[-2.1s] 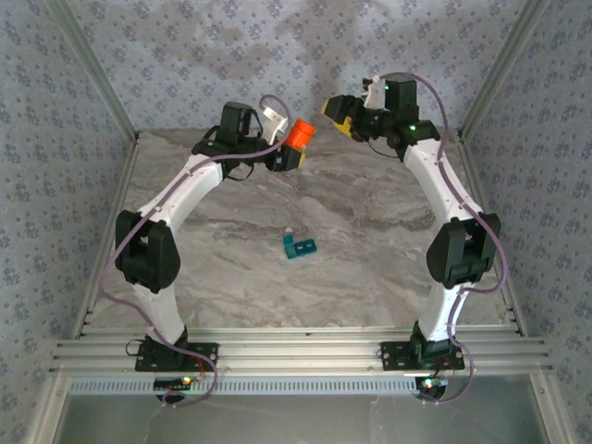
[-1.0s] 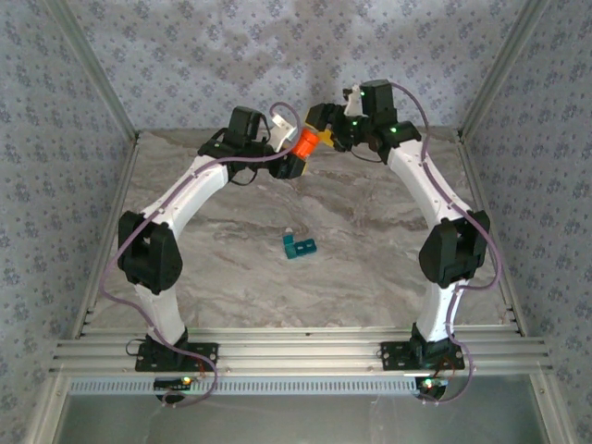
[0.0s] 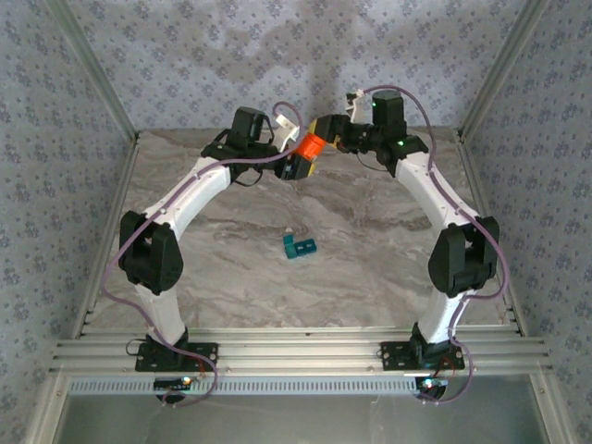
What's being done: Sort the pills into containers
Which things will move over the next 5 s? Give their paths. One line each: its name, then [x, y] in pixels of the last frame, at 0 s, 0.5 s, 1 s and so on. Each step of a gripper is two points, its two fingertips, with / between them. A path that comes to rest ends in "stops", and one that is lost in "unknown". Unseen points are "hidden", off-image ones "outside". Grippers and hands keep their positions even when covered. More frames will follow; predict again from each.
orange pill bottle: [304, 154] [296, 142] [293, 140] [294, 138] [300, 138] [302, 145] stops
orange bottle cap: [317, 136] [306, 124] [304, 120] [305, 119] [311, 120] [313, 127] stops
robot's left gripper: [303, 158]/[312, 165] [294, 145]/[304, 152] [293, 144]/[303, 151] [293, 143]/[303, 150] [299, 144]/[309, 152] [299, 149]/[309, 157] [299, 151]/[309, 159] [300, 150]/[309, 159] [305, 150]/[313, 156] [299, 149]/[308, 157] [300, 149]/[309, 159]
robot's right gripper: [311, 130]/[320, 136] [332, 123]/[350, 134] [385, 114]/[414, 128] [398, 111]/[422, 123] [339, 115]/[355, 128] [317, 117]/[332, 129] [307, 119]/[321, 131] [308, 124]/[316, 130] [314, 123]/[321, 128] [332, 110]/[342, 123] [317, 116]/[329, 132]

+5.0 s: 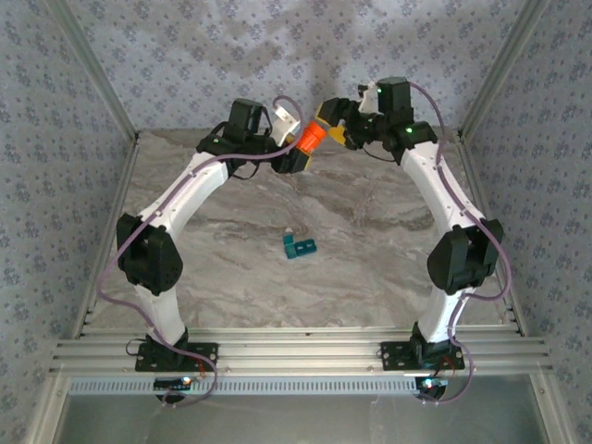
orange pill bottle: [304, 147] [306, 149] [306, 147] [305, 147] [305, 149] [308, 151] [309, 154] [310, 153] [306, 147] [296, 147] [287, 146]
orange bottle cap: [316, 130] [318, 132] [319, 130] [319, 129] [318, 132] [321, 135] [322, 137] [324, 136] [341, 123] [354, 157] [367, 191]
robot's left gripper: [300, 149]/[309, 159] [300, 151]/[310, 160] [301, 150]/[311, 158] [301, 144]/[310, 152] [301, 152]/[310, 161] [302, 154]/[311, 164] [303, 155]/[313, 166] [303, 155]/[313, 166] [303, 150]/[312, 158] [299, 146]/[307, 154] [286, 149]/[296, 157]
robot's right gripper: [317, 115]/[329, 131] [308, 123]/[317, 134] [309, 122]/[317, 129] [314, 117]/[326, 125] [336, 107]/[349, 121] [322, 118]/[336, 135] [313, 127]/[325, 141] [313, 128]/[322, 138] [329, 116]/[337, 121] [341, 129]/[350, 135] [358, 185]/[372, 190]

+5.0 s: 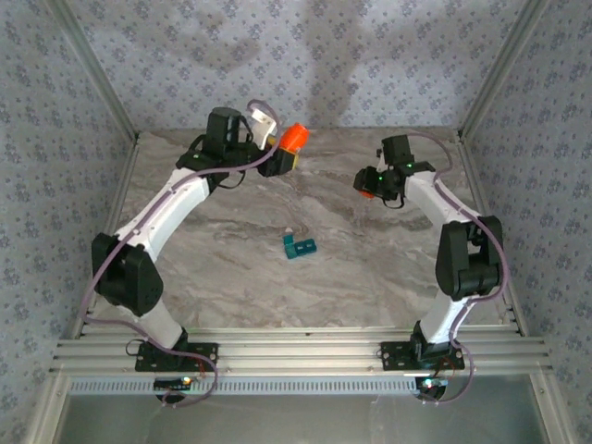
orange pill bottle: [287, 146] [278, 154] [272, 152] [270, 153] [263, 157] [257, 157] [254, 158] [254, 159] [253, 161] stops
orange bottle cap: [367, 191] [376, 205] [379, 223] [377, 226] [377, 226] hidden [377, 226] hidden [377, 226] stops
teal pill organizer: [299, 247] [299, 247] [299, 247] [299, 247] [299, 247] [299, 247] [297, 244] [293, 235] stops
robot's left gripper: [285, 149]/[296, 157] [274, 155]/[286, 163] [268, 153]/[281, 161] [267, 155]/[280, 162] [259, 157]/[273, 163] [253, 159]/[267, 164] [250, 159]/[265, 164] [250, 161]/[265, 166] [248, 161]/[263, 166] stops
robot's right gripper: [359, 185]/[372, 190] [370, 201]/[384, 205] [373, 218]/[388, 222] [367, 215]/[387, 221] [330, 237]/[342, 238] [305, 264]/[310, 263] [295, 258]/[300, 258] [289, 247]/[294, 247] [306, 225]/[310, 225] [306, 209]/[310, 210] [301, 218]/[305, 219]

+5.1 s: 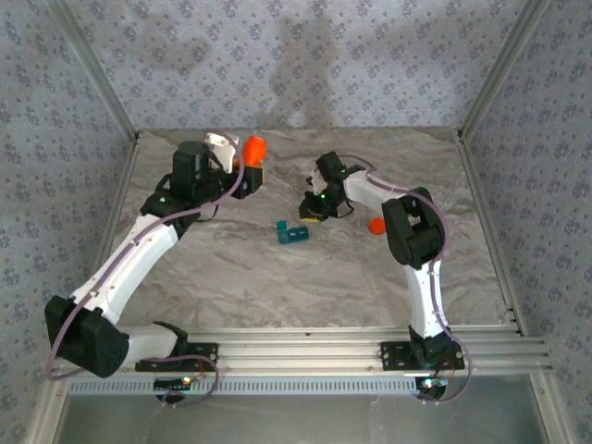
orange pill bottle: [252, 163] [252, 164] [252, 174] [251, 193] [253, 216] [261, 227] [268, 234] [270, 241] stops
robot's left gripper: [246, 165]/[261, 170] [246, 165]/[261, 170] [246, 172]/[261, 177] [249, 197]/[263, 202] [249, 223]/[263, 228] [258, 232]/[271, 237] [263, 238]/[276, 242] [264, 248]/[276, 252] stops
robot's right gripper: [301, 219]/[305, 219] [300, 230]/[303, 231] [308, 224]/[316, 226] [319, 214]/[332, 216] [317, 241]/[333, 241] [307, 232]/[323, 230] [305, 232]/[321, 230] [303, 234]/[319, 232] stops

